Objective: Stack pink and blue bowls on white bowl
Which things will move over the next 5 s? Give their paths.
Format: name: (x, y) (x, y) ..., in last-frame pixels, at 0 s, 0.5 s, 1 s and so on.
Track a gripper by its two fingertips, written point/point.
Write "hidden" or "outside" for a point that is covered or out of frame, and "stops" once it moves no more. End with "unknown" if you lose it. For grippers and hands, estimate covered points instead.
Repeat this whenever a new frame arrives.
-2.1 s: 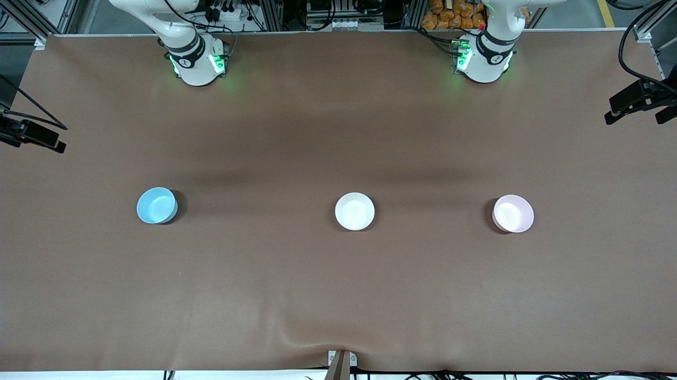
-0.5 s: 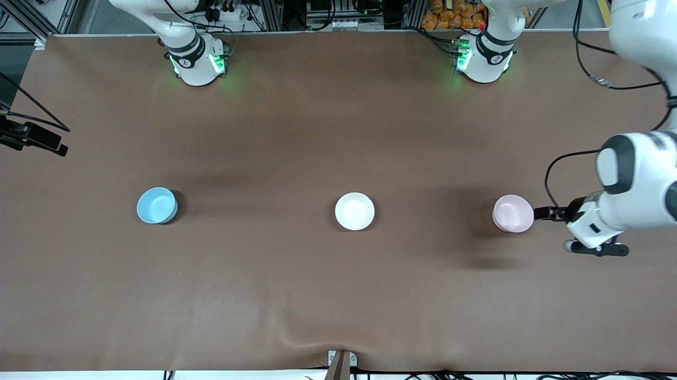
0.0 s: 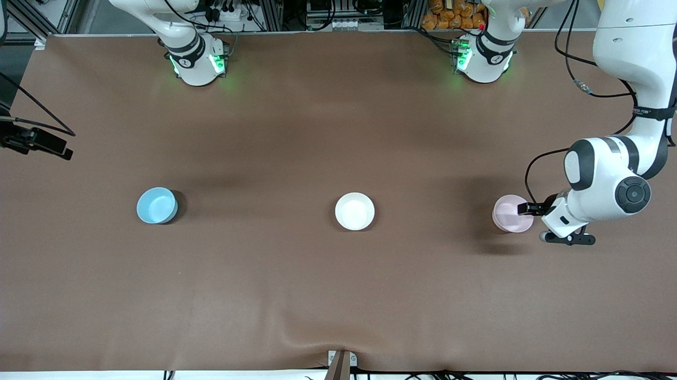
pink bowl: (513, 213) (513, 213) (512, 215) (500, 221) (450, 219) (393, 212) (367, 209) (359, 208) (355, 210) stops
blue bowl: (157, 205) (157, 205) (157, 205) (157, 205) (157, 205) (156, 205) (154, 205) (151, 205) (147, 197) (169, 194) (213, 193)
robot's left gripper: (519, 212)/(543, 214) (527, 209)/(542, 210) (526, 214)/(535, 215) (518, 223)/(518, 223) (465, 220)/(466, 220) (410, 212)/(410, 212) (383, 207)/(383, 207) (375, 207)/(376, 207) (371, 207)/(371, 207) (370, 210)/(370, 210) (360, 213)/(379, 211)
robot's right gripper: (31, 151)/(70, 156) (46, 165)/(83, 170) (78, 188)/(109, 194) (95, 200)/(122, 207) (120, 198)/(145, 204) (132, 199)/(149, 203) (140, 202)/(141, 202) (135, 203)/(136, 203) (124, 196)/(125, 196) (153, 191)/(154, 191) (200, 186)/(201, 186)

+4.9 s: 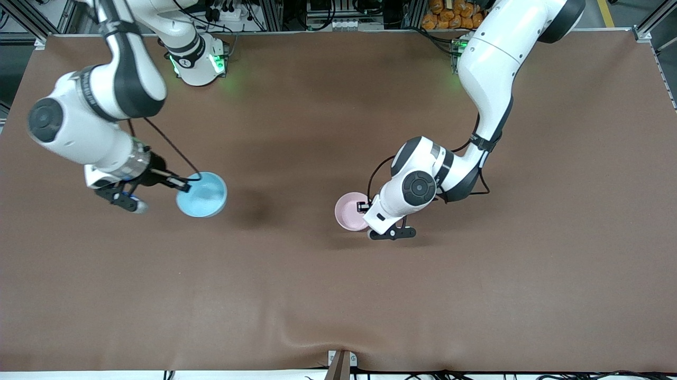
blue bowl: (201, 194) (244, 191) (285, 199) (326, 207) (352, 212) stops
robot's left gripper: (363, 211)/(377, 210) (370, 221)/(400, 219) (424, 229)/(457, 226) (483, 219)/(523, 220) (539, 180)/(583, 177) (566, 153)/(607, 146) (565, 148)/(605, 141) (566, 148)/(606, 141) (570, 147)/(610, 141) (576, 147)/(617, 142) (580, 145)/(622, 141)
robot's right gripper: (187, 188)/(188, 188) (232, 181)/(232, 182) (282, 189)/(283, 190) (328, 200)/(328, 200) (343, 199)/(343, 199) (342, 196)/(342, 196) (341, 197)/(342, 198) (326, 199)/(341, 212) (225, 202)/(253, 215) (129, 184)/(164, 191) (88, 159)/(125, 162)

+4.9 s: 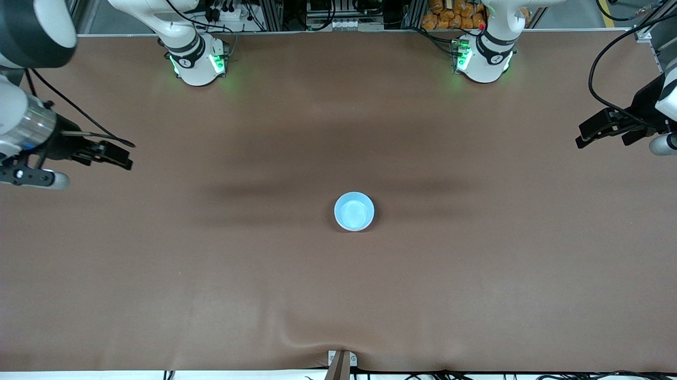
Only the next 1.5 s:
robot's right gripper: (92, 162)/(129, 166) (55, 133)/(96, 134) (46, 127)/(88, 126) (41, 128)/(82, 126)

